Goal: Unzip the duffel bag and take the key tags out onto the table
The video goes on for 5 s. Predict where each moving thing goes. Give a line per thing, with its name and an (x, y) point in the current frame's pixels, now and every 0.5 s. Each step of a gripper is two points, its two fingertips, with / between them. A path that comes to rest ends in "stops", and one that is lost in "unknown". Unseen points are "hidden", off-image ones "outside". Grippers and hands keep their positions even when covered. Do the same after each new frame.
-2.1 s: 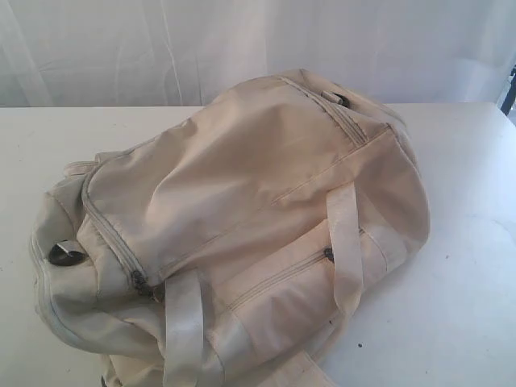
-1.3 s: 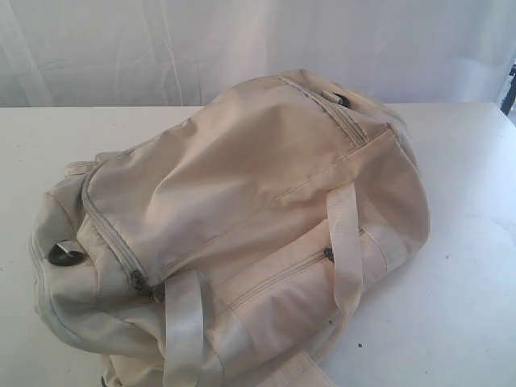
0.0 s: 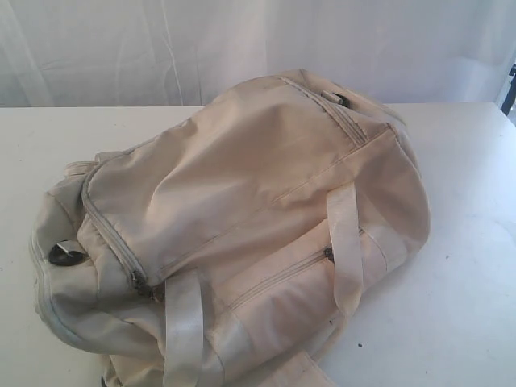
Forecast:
beige duffel bag: (234, 232) (234, 232) (234, 232) (235, 232) (240, 232) (257, 234) (272, 236) stops
robot's left gripper: outside outside outside/(54, 220) (37, 298)/(87, 270) (73, 291)/(80, 288) (78, 203)/(85, 200) (93, 170)/(99, 168) (95, 179)/(100, 178) (80, 190)/(108, 183) (6, 137)/(48, 137) outside/(13, 212)
robot's right gripper: outside (469, 119)/(469, 119) (372, 111)/(406, 110) (355, 146)/(386, 144) (376, 152)/(381, 152) (410, 161)/(415, 160) (445, 209)/(452, 208) (439, 212)/(461, 209) (421, 68)/(466, 60) (233, 148)/(270, 129) (101, 259)/(148, 227)

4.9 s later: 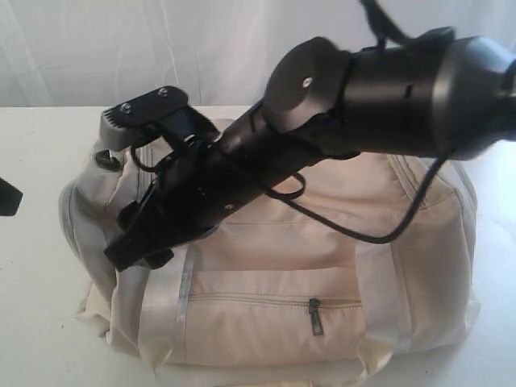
robot's left gripper: outside/(13, 197) outside/(16, 218) outside/(16, 215) outside/(16, 214) outside/(16, 214) outside/(17, 214) outside/(17, 213) outside/(20, 211) stops
robot's right gripper: (114, 259)/(156, 228) (125, 246)/(172, 224) (131, 256)/(169, 239) (151, 249)/(152, 249) (130, 255)/(169, 238) (133, 251)/(152, 243) (141, 242)/(142, 241) (142, 213)/(142, 213) (143, 167)/(143, 166) (124, 264)/(161, 244) (134, 246)/(146, 239)

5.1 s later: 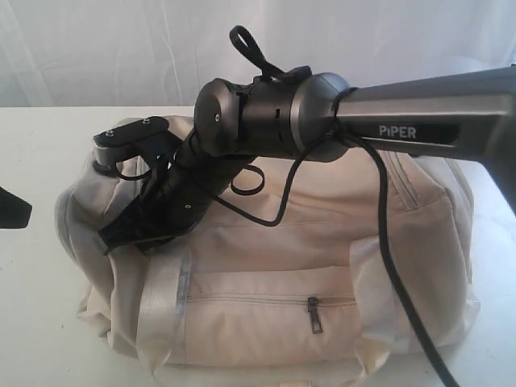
robot's left gripper: outside/(24, 210) outside/(24, 210) outside/(29, 207) (38, 195)/(76, 196) (83, 190)/(119, 198) (93, 185)/(126, 198) (123, 205)/(128, 207) (116, 198)/(122, 201) (109, 215)/(115, 217) (108, 218)/(114, 221) (108, 219)/(114, 222)
robot's right gripper: (138, 244)/(142, 242) (146, 220)/(148, 219) (158, 183)/(160, 182) (159, 184)/(161, 182) (151, 195)/(153, 194) (149, 197)/(152, 196) (150, 199)/(152, 197) (155, 199)/(158, 198) (149, 174)/(151, 173) (143, 151)/(145, 150) (145, 131)/(148, 130)

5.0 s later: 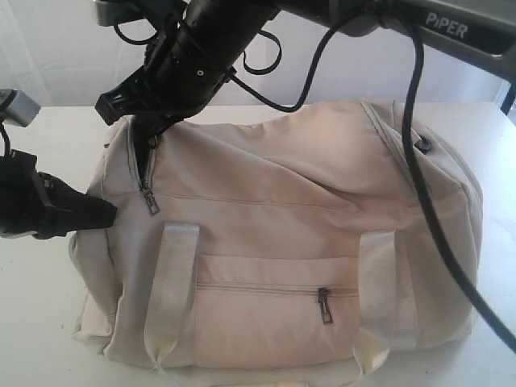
beige duffel bag: (274, 235) (273, 237) (273, 237) (273, 237) (273, 237) (273, 237) (273, 237) (272, 240) (270, 243) (267, 245) (266, 244)
robot's left gripper: (108, 219)/(114, 222) (108, 224)/(114, 227) (107, 226)/(113, 229) (107, 226)/(113, 229) (107, 226)/(113, 229) (107, 226)/(113, 229) (108, 225)/(114, 228) (104, 232)/(110, 235) (96, 244)/(102, 246) (76, 259)/(83, 262) (68, 246)/(83, 251)
robot's right gripper: (145, 132)/(147, 131) (160, 143)/(169, 140) (157, 127)/(186, 116) (157, 179)/(186, 171) (140, 178)/(170, 173) (148, 177)/(162, 175) (171, 163)/(172, 163) (163, 113)/(164, 113) (154, 117)/(155, 117) (177, 111)/(178, 110) (199, 94)/(200, 94)

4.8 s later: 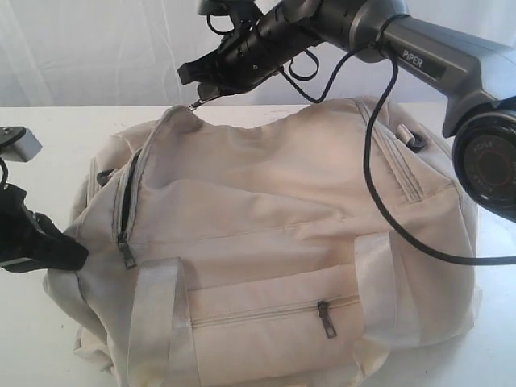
robot's left gripper: (72, 259)/(79, 261) (57, 143)/(97, 152) (155, 127)/(175, 130) (158, 131)/(161, 132) (154, 133)/(158, 133) (154, 134)/(158, 135) (154, 136)/(158, 137) (154, 141)/(158, 141) (154, 145)/(158, 146) stops
robot's right gripper: (202, 95)/(202, 95) (198, 97)/(199, 97) (198, 100)/(198, 99) (218, 100)/(219, 100) (236, 100)/(237, 100) (243, 103)/(244, 102) (262, 95)/(263, 95) (294, 79)/(295, 79) (337, 70)/(337, 70) (369, 74)/(370, 74) (377, 67)/(378, 67)

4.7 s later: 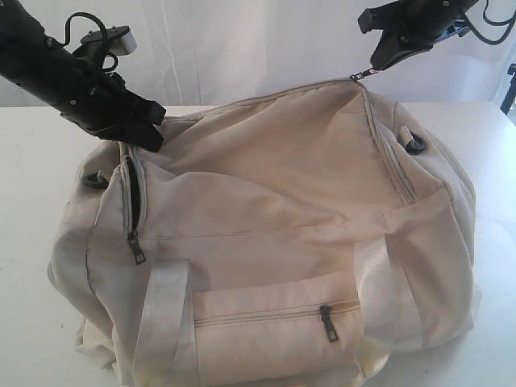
robot's left gripper: (154, 147)/(158, 147) (154, 150)/(158, 150) (154, 154)/(158, 154) (138, 124)/(168, 131) (201, 86)/(230, 101) (293, 92)/(319, 116) (305, 83)/(330, 112) (314, 115)/(317, 119) (302, 116)/(305, 120) (302, 115)/(305, 118) (300, 108)/(303, 111)
robot's right gripper: (375, 68)/(376, 68) (377, 68)/(378, 68) (393, 91)/(393, 91) (369, 85)/(369, 85) (350, 96)/(351, 96) (361, 105)/(362, 105) (362, 105)/(362, 105) (363, 105)/(364, 105) (373, 103)/(373, 103) (378, 112)/(379, 111) (385, 120)/(385, 120)

